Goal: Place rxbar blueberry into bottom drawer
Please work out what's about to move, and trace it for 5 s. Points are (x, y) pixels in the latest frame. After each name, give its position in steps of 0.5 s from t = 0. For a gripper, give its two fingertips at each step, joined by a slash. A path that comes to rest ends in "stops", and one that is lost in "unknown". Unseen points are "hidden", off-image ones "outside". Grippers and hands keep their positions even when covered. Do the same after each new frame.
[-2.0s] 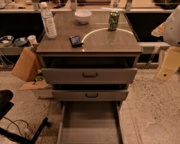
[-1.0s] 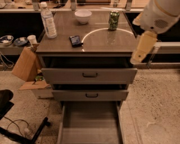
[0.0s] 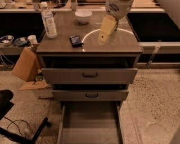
robot gripper with yellow fingers: (101, 44)/(110, 40) (101, 45)/(111, 42) (99, 44)/(110, 42) (88, 37)/(107, 32) (73, 29)/(106, 18) (68, 32)/(100, 24) (64, 36)/(94, 29) (65, 40)/(91, 34) (66, 42)/(89, 37) (68, 44)/(87, 39) (70, 43)/(86, 39)

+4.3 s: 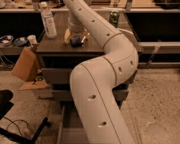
dark blue rxbar blueberry: (76, 41) (77, 41) (79, 41) (82, 39) (95, 33) (111, 34) (122, 46) (123, 70) (122, 91) (118, 97) (115, 104)
robot gripper with yellow fingers: (67, 44)/(88, 39) (69, 43)/(86, 39) (72, 42)/(85, 39) (76, 40)/(86, 38) (89, 35)/(101, 32) (103, 35)/(117, 33) (114, 47)/(129, 45) (116, 70)/(130, 70) (116, 89)/(127, 91) (113, 94)/(123, 97) (110, 100)/(120, 104)

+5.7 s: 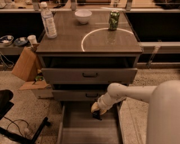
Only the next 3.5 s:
dark blue rxbar blueberry: (97, 114) (94, 120) (94, 126) (94, 129) (92, 128) (90, 133) (89, 134) (89, 134)
robot gripper with yellow fingers: (92, 112)/(101, 115) (89, 118)/(98, 121) (89, 123)/(98, 127) (90, 126)/(98, 130) (88, 125)/(98, 131) (85, 122)/(102, 131) (85, 119)/(108, 132) (89, 119)/(112, 132)

